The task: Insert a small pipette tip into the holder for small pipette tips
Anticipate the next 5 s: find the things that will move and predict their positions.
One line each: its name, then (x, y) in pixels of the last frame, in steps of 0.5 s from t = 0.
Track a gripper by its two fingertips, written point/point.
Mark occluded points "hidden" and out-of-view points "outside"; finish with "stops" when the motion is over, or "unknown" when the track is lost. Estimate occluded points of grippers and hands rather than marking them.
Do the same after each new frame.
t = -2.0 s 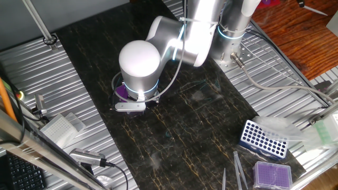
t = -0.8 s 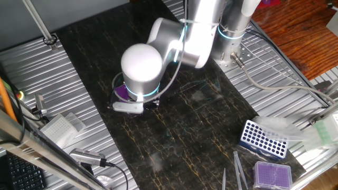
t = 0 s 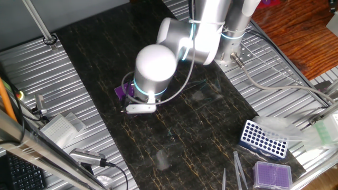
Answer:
gripper: (143, 107)/(143, 107) (143, 104)/(142, 104) (142, 96)/(142, 96) (139, 88)/(138, 88) (136, 86)/(135, 86) (134, 85)/(134, 85) (134, 85)/(133, 86) stops

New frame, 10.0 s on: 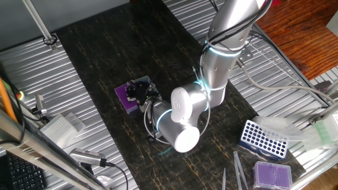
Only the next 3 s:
gripper: (130, 83)/(128, 83) (133, 78)/(126, 82) (131, 78)/(131, 78) (134, 77)/(134, 77) (136, 76)/(136, 76) stops

